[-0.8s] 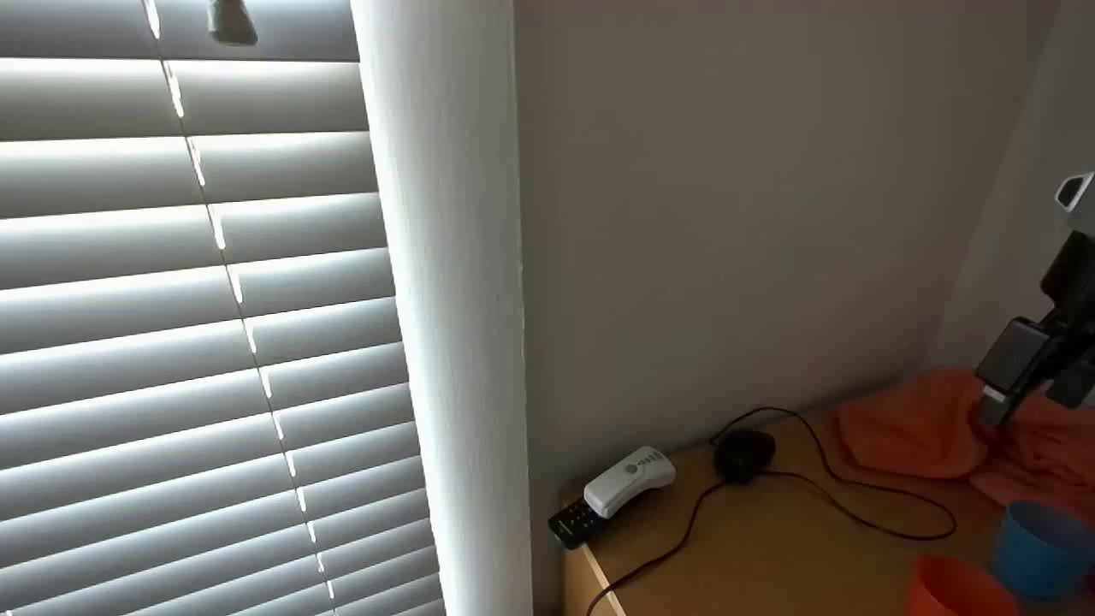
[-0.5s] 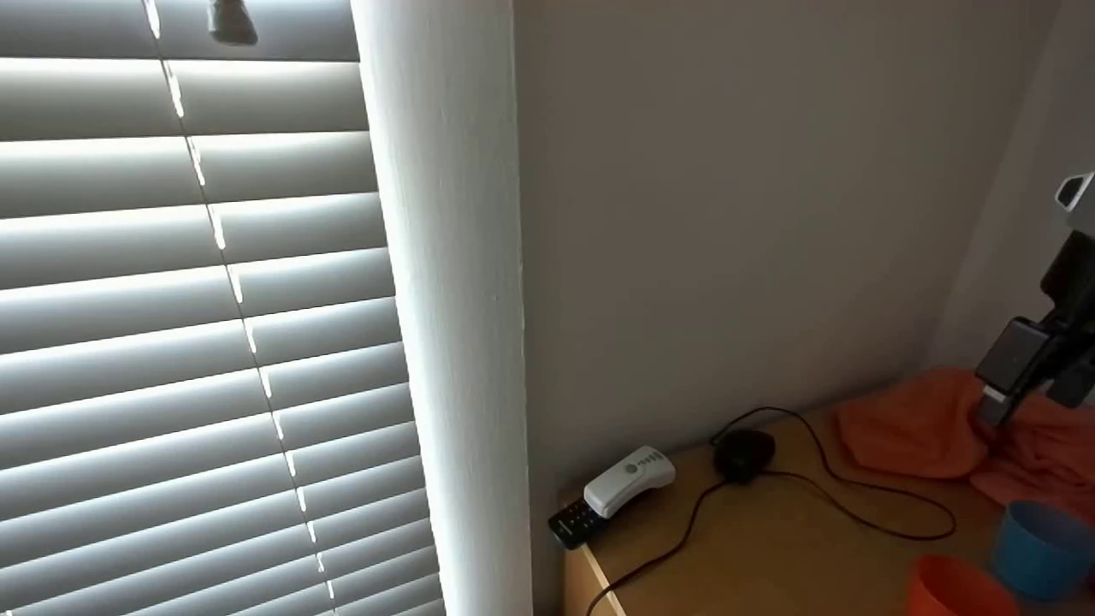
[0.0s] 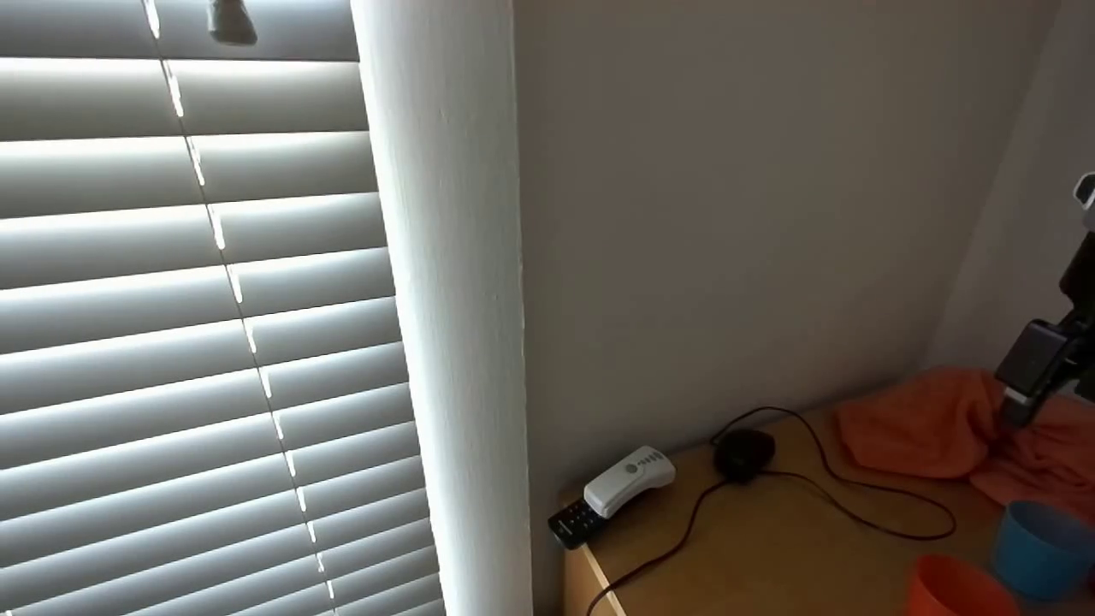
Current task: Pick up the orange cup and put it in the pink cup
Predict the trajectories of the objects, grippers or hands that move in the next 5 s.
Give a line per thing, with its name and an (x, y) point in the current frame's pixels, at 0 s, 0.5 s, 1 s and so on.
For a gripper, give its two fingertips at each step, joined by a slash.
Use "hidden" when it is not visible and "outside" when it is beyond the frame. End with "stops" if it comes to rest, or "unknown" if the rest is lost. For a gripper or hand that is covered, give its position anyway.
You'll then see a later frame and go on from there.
orange cup: (960, 602) (960, 602) (960, 602) (960, 602) (960, 602) (960, 602) (960, 602) (960, 602) (961, 603) (966, 603) (981, 575)
black robot gripper: (1009, 424)/(1088, 400) (1083, 429)/(1093, 408) (1075, 459)/(1093, 440) (1063, 498)/(1093, 479) (1053, 549)/(1093, 531) (1043, 601)/(1093, 583) (1017, 602)/(1085, 587) (996, 601)/(1070, 590) (992, 605)/(1043, 602) (1000, 603)/(1014, 607) (1010, 563)/(1022, 568)

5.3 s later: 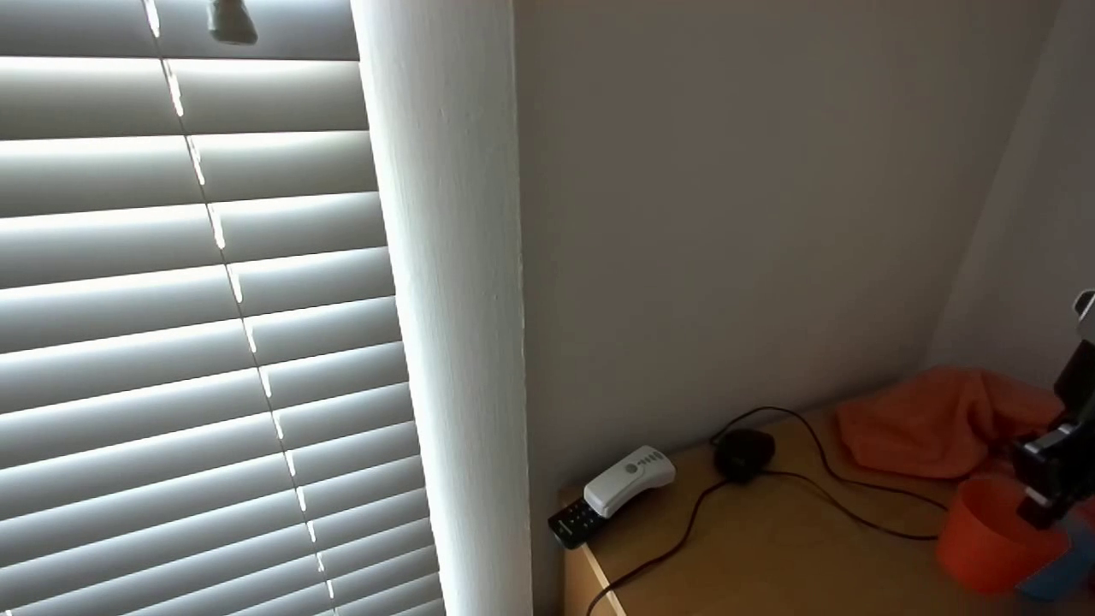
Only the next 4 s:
orange cup: (1001, 536) hidden hidden hidden hidden hidden (1092, 604) (1059, 605) (1051, 606)
black robot gripper: (1032, 520)/(1044, 525) outside outside outside outside outside outside (1076, 590)/(1093, 590) (1048, 553)/(1093, 545)

